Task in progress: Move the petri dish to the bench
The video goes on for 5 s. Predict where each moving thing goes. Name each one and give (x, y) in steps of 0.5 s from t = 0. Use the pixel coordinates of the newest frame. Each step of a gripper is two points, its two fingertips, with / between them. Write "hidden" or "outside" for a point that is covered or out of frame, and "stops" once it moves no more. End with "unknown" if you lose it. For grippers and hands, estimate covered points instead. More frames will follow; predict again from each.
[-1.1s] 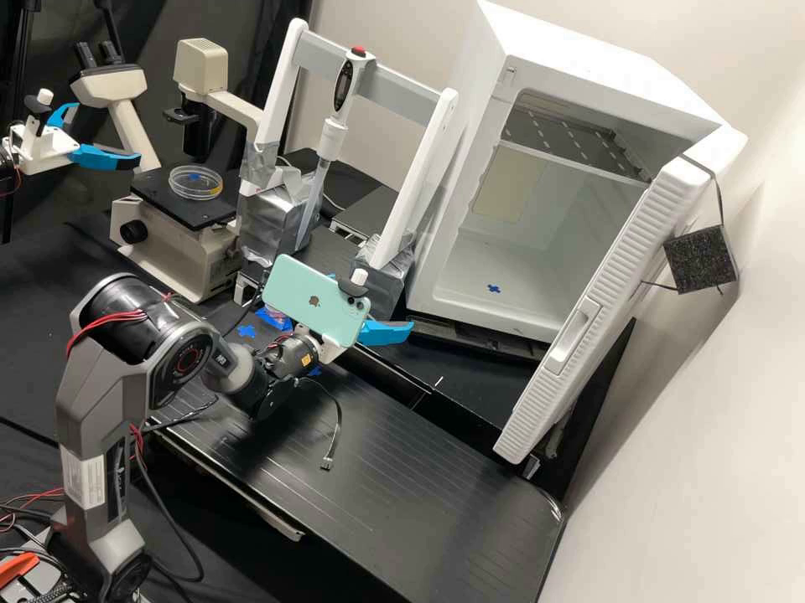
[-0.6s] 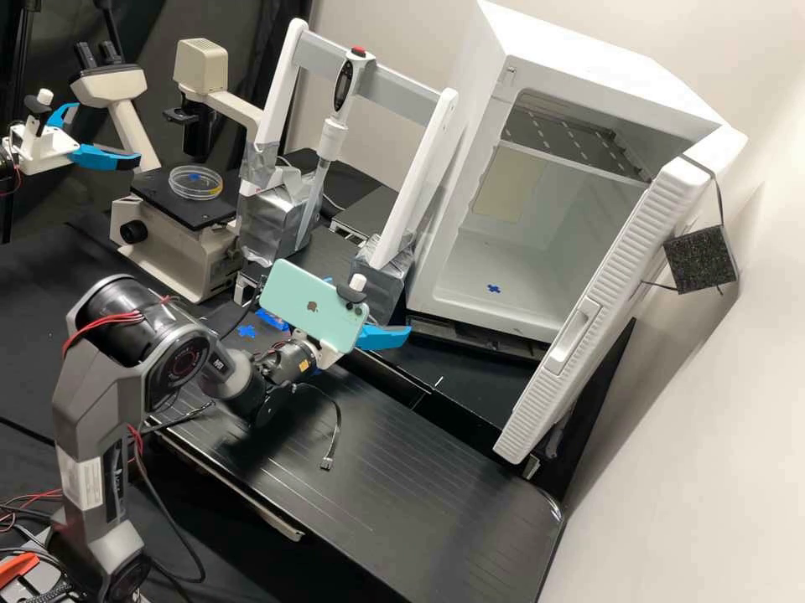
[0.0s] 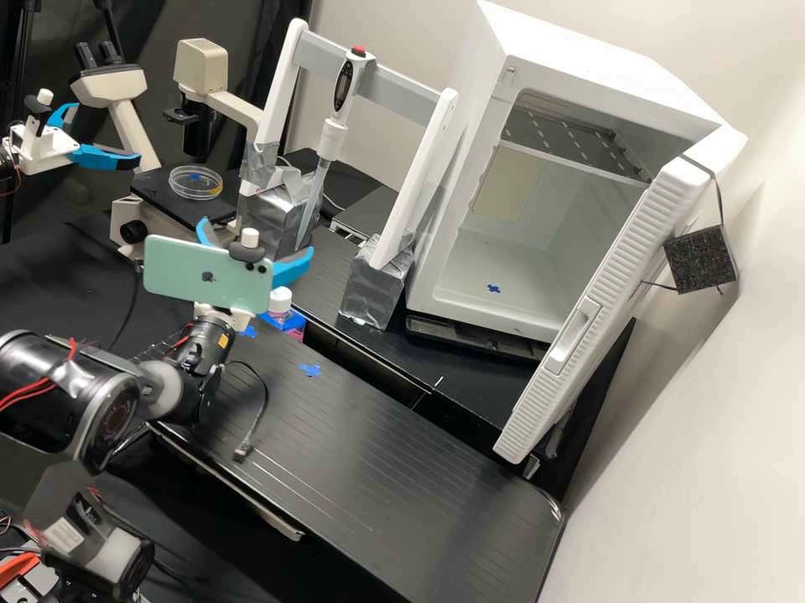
robot's right gripper: (309, 252)/(215, 225) (239, 188)/(138, 179) (224, 177)/(124, 176) (191, 163)/(87, 177) (192, 165)/(96, 171) (214, 156)/(125, 146) (227, 167)/(143, 154) (236, 186)/(156, 168) (252, 186)/(173, 168) stops

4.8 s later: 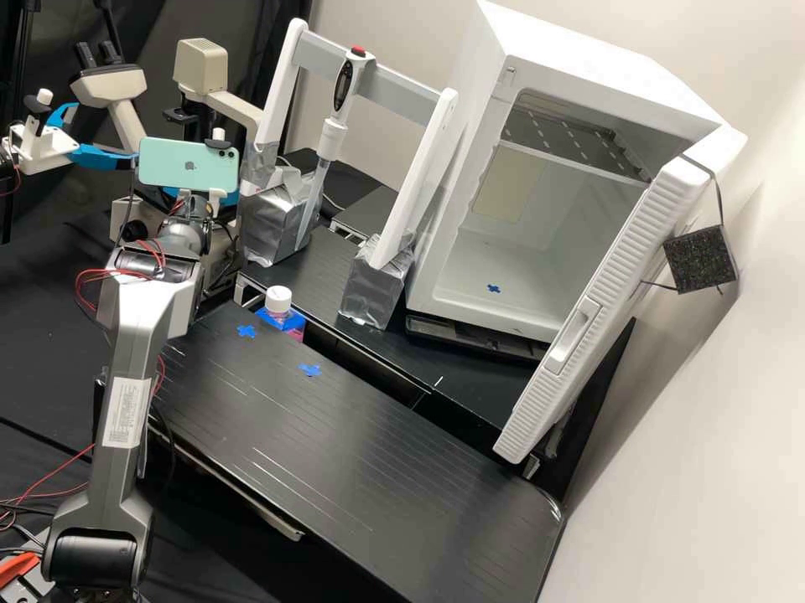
clear petri dish: hidden hidden hidden hidden hidden hidden hidden hidden (201, 246) (241, 289) (290, 342)
robot's right gripper: (250, 185)/(171, 169) (236, 180)/(181, 169) (232, 180)/(176, 169) (228, 184)/(172, 172) (228, 186)/(172, 175) (224, 189)/(167, 178) (227, 190)/(169, 178) (238, 202)/(177, 190) (234, 233)/(167, 220) (268, 296)/(200, 278) (324, 355)/(263, 326)

